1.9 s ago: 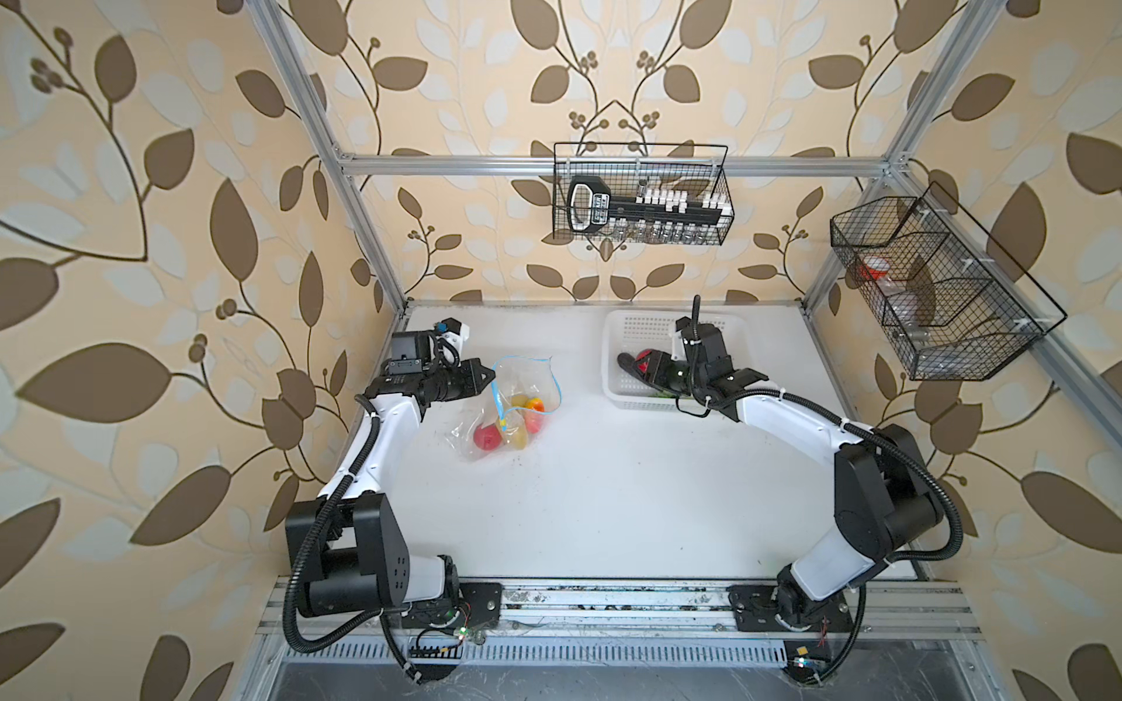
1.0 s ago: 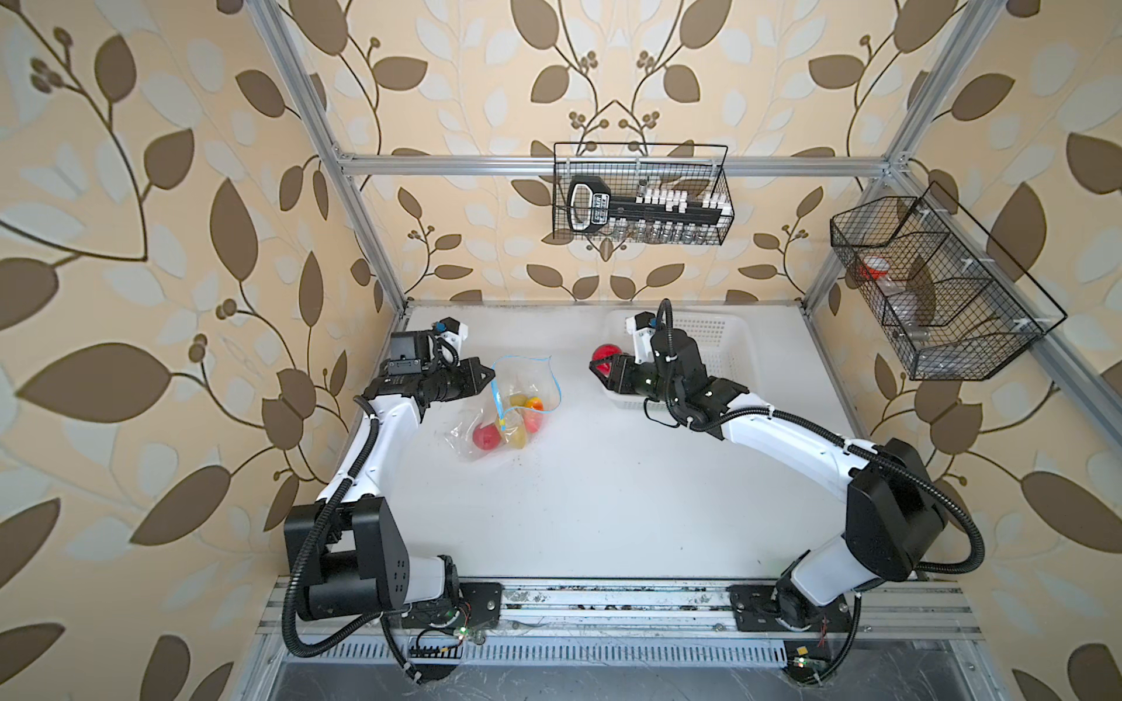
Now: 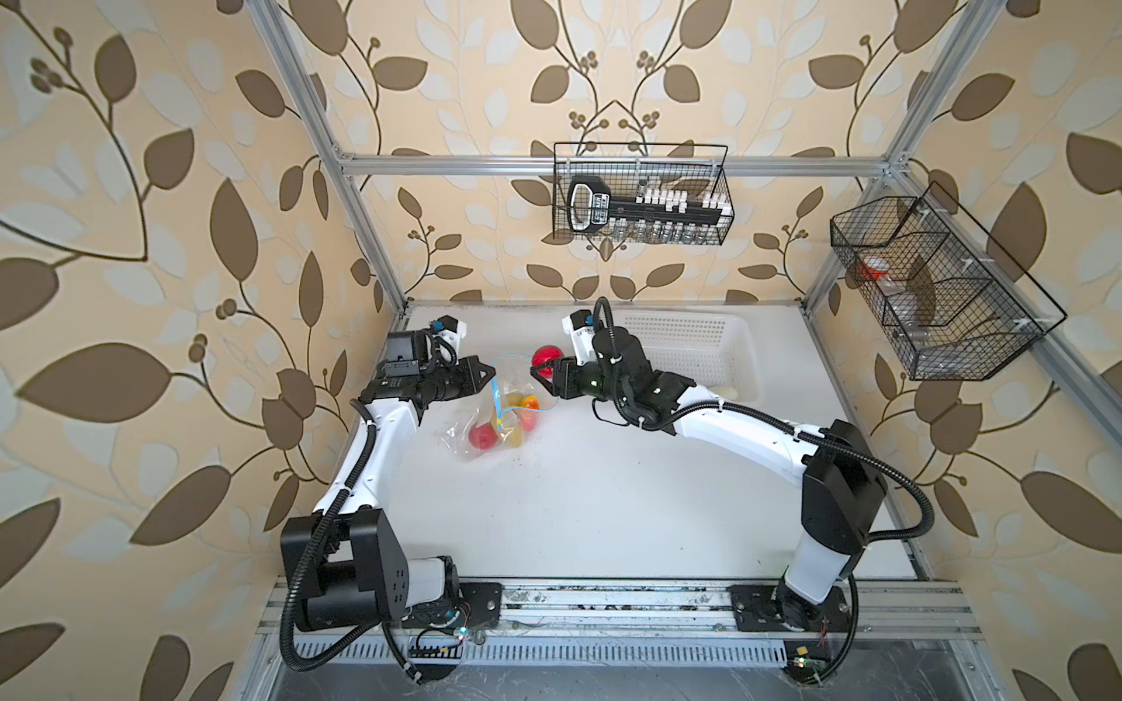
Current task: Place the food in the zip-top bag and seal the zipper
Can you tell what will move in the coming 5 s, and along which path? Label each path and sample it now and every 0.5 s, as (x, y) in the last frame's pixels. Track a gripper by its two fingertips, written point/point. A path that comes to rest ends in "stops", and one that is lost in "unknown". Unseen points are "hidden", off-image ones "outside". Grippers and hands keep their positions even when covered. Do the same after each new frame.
clear zip-top bag: (500, 408) (499, 408) (496, 408) (493, 408) (493, 403) (497, 382) (500, 375) (506, 387) (510, 398) stops
red tomato: (547, 363) (537, 371) (524, 382) (516, 402) (514, 402) (499, 384) (484, 392) (472, 404) stops
small red apple: (482, 436) (482, 436) (478, 434) (472, 433) (471, 430) (469, 417) (471, 406) (480, 416) (482, 422) stops
yellow potato: (510, 431) (510, 431) (505, 431) (498, 429) (497, 425) (494, 406) (490, 397) (497, 404) stops
pink peach: (526, 419) (525, 419) (522, 419) (517, 419) (516, 415) (511, 399) (508, 404) (513, 414) (517, 422) stops
orange-yellow fruit: (524, 403) (523, 403) (521, 403) hidden hidden (514, 382) (510, 389) (518, 403) stops
robot's left gripper: (492, 371)/(493, 371) (494, 371)/(494, 371) (495, 371)/(496, 371) (495, 370)/(496, 370) (495, 370)/(496, 370) (486, 336)/(487, 336) (484, 332)/(485, 332) (494, 355)/(495, 355) (503, 366)/(503, 366) stops
robot's right gripper: (534, 370)/(552, 367) (526, 381)/(545, 378) (513, 387)/(532, 384) (511, 391)/(538, 386) (516, 379)/(546, 372) (575, 349)/(611, 350) (625, 359)/(664, 359) (626, 363)/(664, 358) (624, 363)/(655, 355) (622, 366)/(646, 360) (625, 365)/(641, 362)

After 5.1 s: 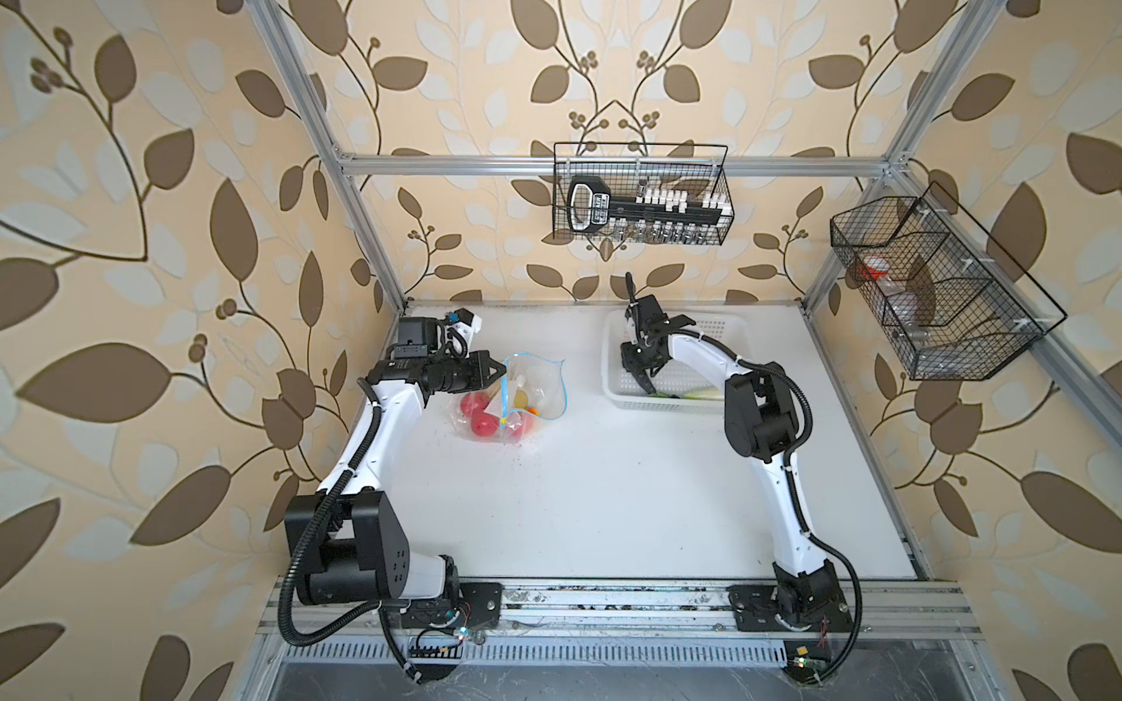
dark eggplant: (640, 372) (649, 363) (650, 358) (651, 355) (656, 343) (652, 341) (626, 349) (596, 359) (567, 358) (544, 353) (529, 354)
robot's right gripper: (625, 363)/(640, 361) (638, 348)/(649, 349) (641, 338)/(651, 341) (640, 340)/(652, 342) (649, 320)/(662, 323) (647, 320)/(659, 322) (617, 326)/(628, 325) (591, 344)/(603, 341) (552, 338)/(566, 335) (531, 338)/(545, 334) (516, 340)/(530, 335)

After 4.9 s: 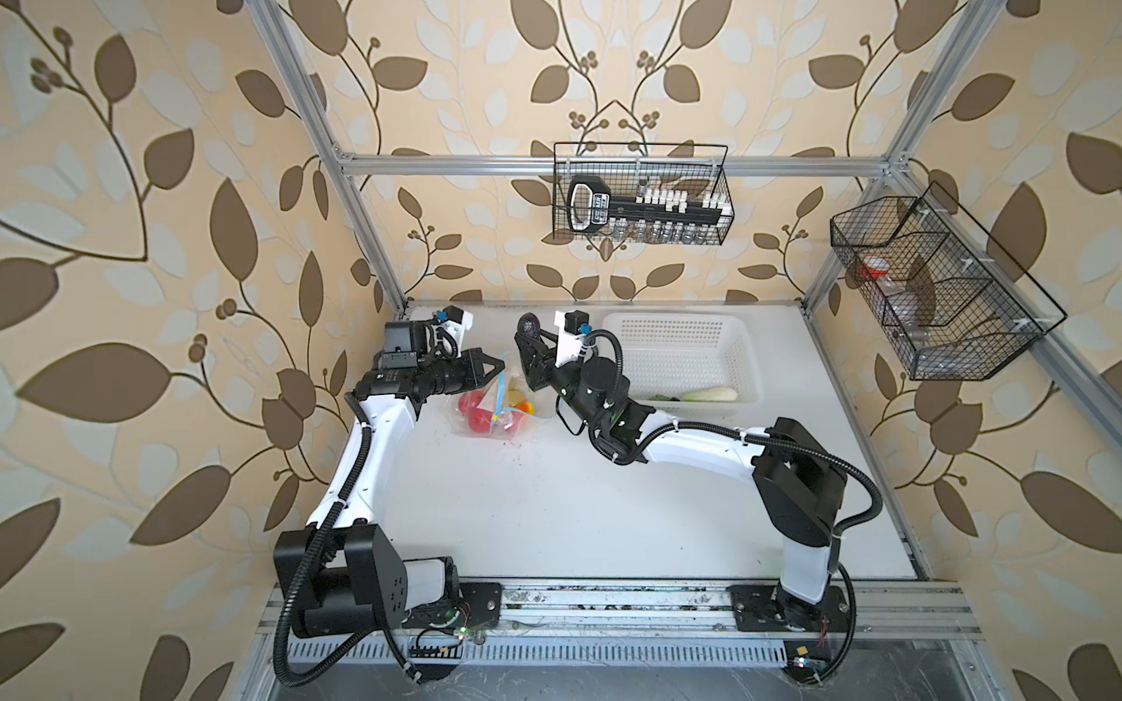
dark eggplant: (529, 352) (526, 362) (529, 387) stops
robot's right gripper: (518, 335)/(532, 331) (514, 344)/(527, 340) (514, 339)/(544, 331) (559, 308)/(593, 308) (589, 318)/(624, 326) (619, 333)/(657, 334) (613, 355)/(647, 338) (640, 378)/(671, 361) (656, 391)/(682, 377) (656, 398)/(678, 386) (660, 404)/(677, 395)

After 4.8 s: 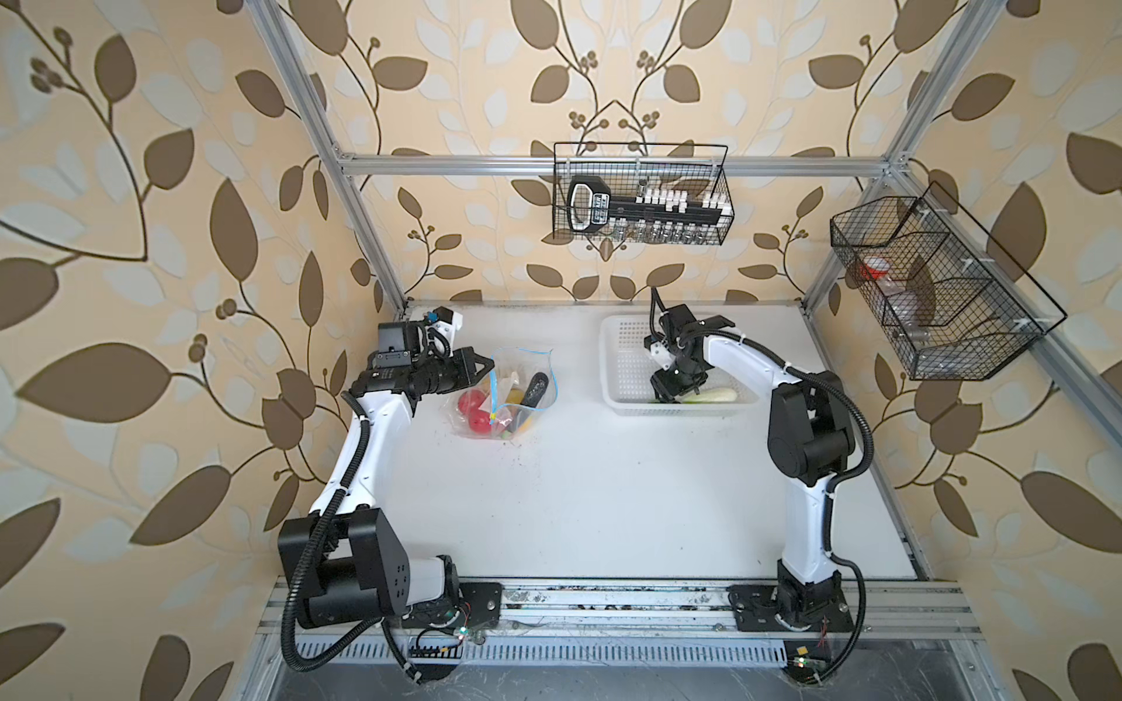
white radish with green leaves: (698, 396) (699, 397) (699, 398) (699, 398) (699, 398) (698, 398) (695, 401) (685, 399) (667, 384) (664, 380) (660, 371)
robot's right gripper: (658, 401)/(678, 390) (664, 401)/(672, 397) (663, 396)/(664, 395) (644, 372)/(645, 372) (665, 373)/(707, 374) (684, 367)/(723, 386) (703, 374)/(734, 402) (697, 382)/(717, 404) (672, 348)/(689, 369) (660, 340)/(691, 365) (657, 372)/(682, 387)

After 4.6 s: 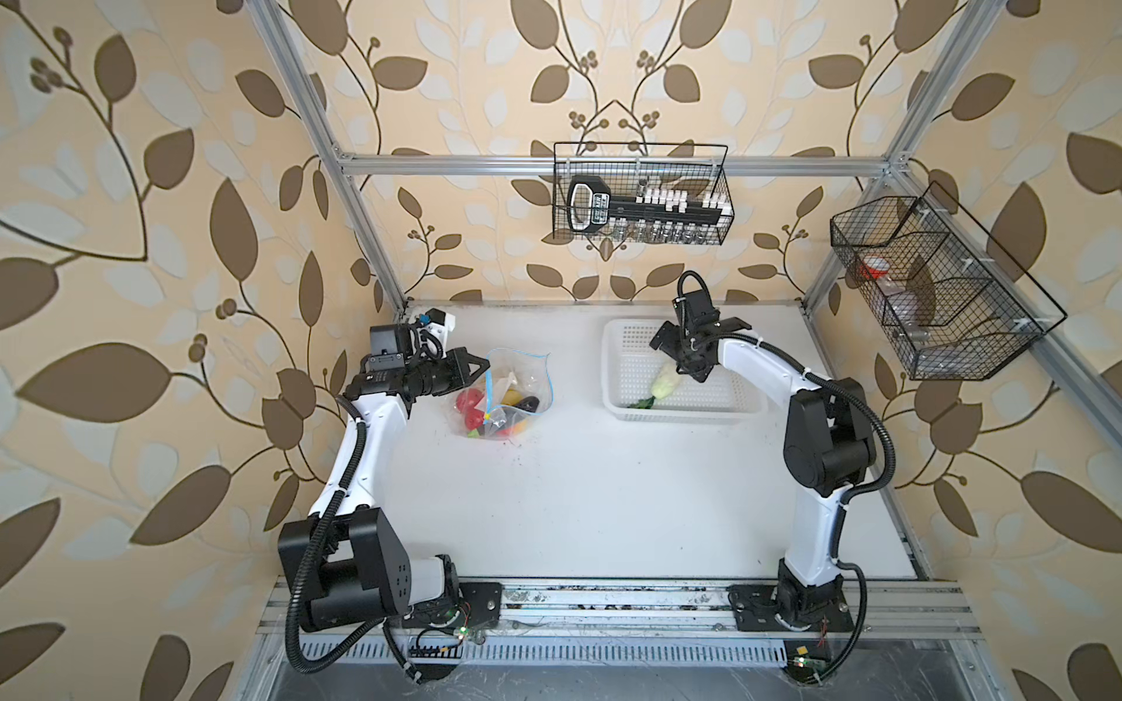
clear zip-top bag: (500, 396) (499, 394) (498, 393) (498, 391) (495, 390) (500, 384) (501, 377) (503, 377) (508, 375) (513, 374) (514, 366)
white radish with green leaves: (664, 380) (659, 369) (653, 357) (647, 345) (626, 326) (612, 315) (584, 312) (547, 314) (542, 320) (537, 326) (527, 340)
pink peach: (501, 424) (500, 424) (499, 423) (498, 422) (494, 419) (493, 414) (496, 408) (498, 408) (506, 407) (514, 405) (512, 399)
robot's left gripper: (487, 364)/(487, 364) (485, 365)/(486, 365) (484, 368)/(485, 368) (480, 357)/(480, 357) (480, 357)/(480, 357) (495, 350)/(495, 350) (501, 340)/(501, 340) (505, 336)/(506, 336) (508, 335)/(509, 335) (514, 325)/(515, 325) (516, 309)/(516, 308)
robot's right gripper: (657, 345)/(690, 369) (658, 376)/(679, 389) (665, 369)/(677, 378) (653, 327)/(663, 335) (627, 308)/(638, 312) (612, 302)/(623, 303) (582, 300)/(595, 301) (543, 303)/(559, 300) (537, 311)/(554, 308) (533, 316)/(548, 316) (523, 317)/(537, 316)

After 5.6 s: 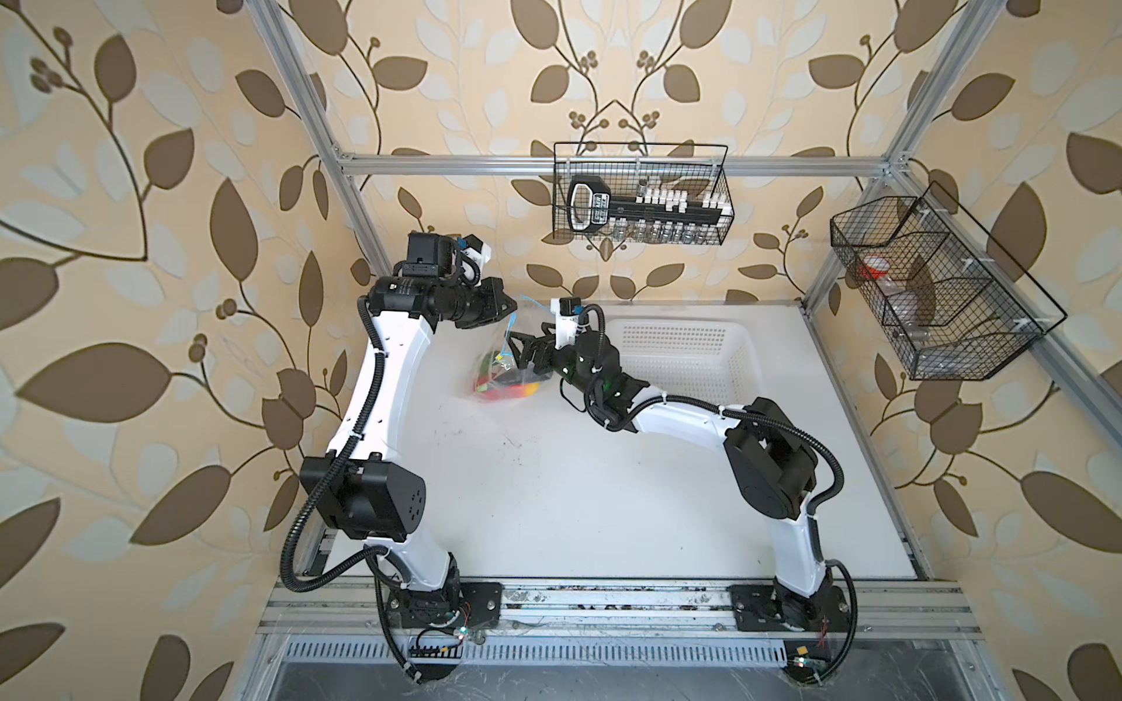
robot's left gripper: (516, 306)/(516, 306) (515, 305)/(515, 305) (515, 310)/(516, 309) (515, 316)/(516, 316) (516, 320)/(516, 320) (519, 320)/(520, 320) (526, 326)/(526, 326) (531, 329)/(531, 329) stops
robot's right gripper: (507, 334)/(541, 326) (526, 293)/(558, 285) (535, 315)/(568, 305) (547, 349)/(582, 323) (537, 391)/(562, 350) (530, 416)/(539, 380) (525, 409)/(525, 385) (524, 405)/(521, 383) (532, 378)/(530, 355) (527, 395)/(523, 377) (524, 396)/(519, 374)

